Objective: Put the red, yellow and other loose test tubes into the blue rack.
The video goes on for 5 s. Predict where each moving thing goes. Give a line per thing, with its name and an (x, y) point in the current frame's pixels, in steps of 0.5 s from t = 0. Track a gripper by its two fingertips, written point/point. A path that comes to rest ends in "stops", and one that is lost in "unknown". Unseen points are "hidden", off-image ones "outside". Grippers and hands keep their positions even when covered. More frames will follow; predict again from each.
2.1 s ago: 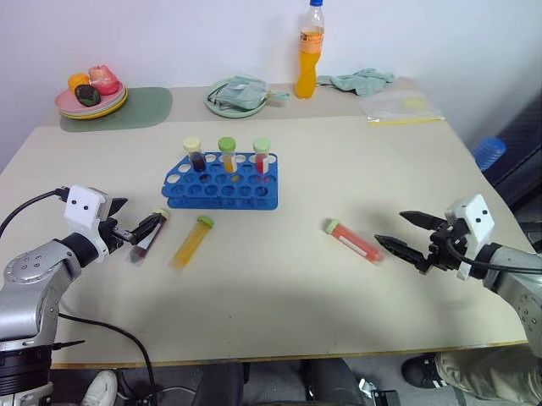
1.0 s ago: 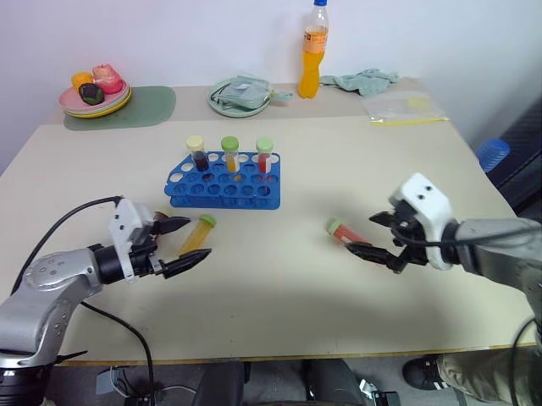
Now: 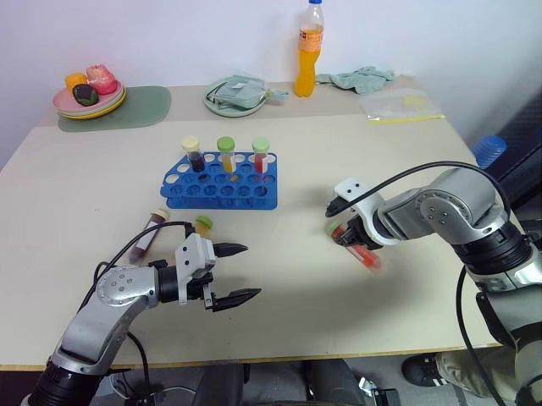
red test tube with light green cap: (354, 247) (295, 196) (252, 155) (249, 164) (249, 169) (254, 182) (252, 182) (254, 182) (255, 182) (261, 182) (262, 182)
yellow test tube with green cap: (190, 243) (189, 243) (187, 244) (185, 244) (185, 244) (187, 244) (184, 245) (183, 243) (181, 190) (220, 166) (231, 163)
left gripper: (248, 248)/(262, 289) (218, 228)/(238, 261) (183, 205)/(209, 228) (182, 207)/(209, 230) (181, 208)/(208, 231) (181, 209)/(210, 231) (163, 227)/(185, 244) (179, 228)/(196, 244) (174, 179)/(195, 189) (210, 159)/(230, 163) (221, 156)/(241, 158)
right gripper: (349, 228)/(336, 241) (295, 179)/(277, 188) (258, 138)/(238, 142) (254, 147)/(236, 153) (254, 154)/(236, 160) (259, 137)/(229, 162) (293, 168)/(273, 206) (281, 191)/(265, 234) (288, 197)/(271, 237) (301, 210)/(279, 242) (306, 212)/(283, 242)

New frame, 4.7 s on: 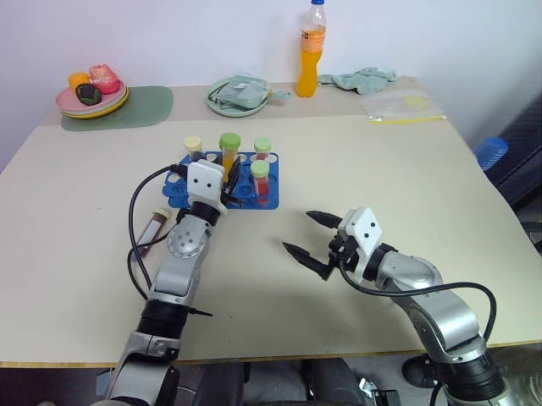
yellow test tube with green cap: (229, 161) (231, 165) (226, 176) (227, 180) (222, 182) (224, 179) stops
dark test tube with cream cap: (150, 235) (150, 235) (150, 235) (150, 235) (145, 237) (126, 191) (137, 150) (164, 153) (191, 157) stops
left gripper: (219, 154)/(240, 156) (223, 157)/(241, 160) (216, 165)/(244, 167) (145, 157)/(183, 163) (130, 196)/(165, 208) (121, 180)/(145, 188) (129, 142)/(151, 142) (156, 144)/(177, 145) (183, 147)/(202, 147) stops

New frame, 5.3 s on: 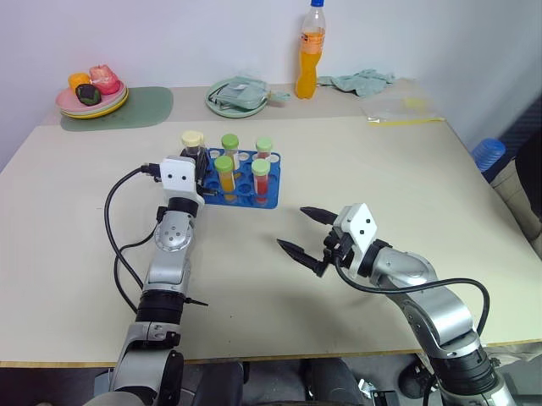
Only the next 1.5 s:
dark test tube with cream cap: (194, 160) (194, 169) (193, 174) (194, 174)
left gripper: (185, 149)/(204, 149) (183, 158)/(205, 160) (168, 169)/(203, 177) (134, 200)/(166, 212)
right gripper: (300, 208)/(277, 239) (300, 209)/(277, 239) (316, 207)/(293, 237) (377, 199)/(352, 228)

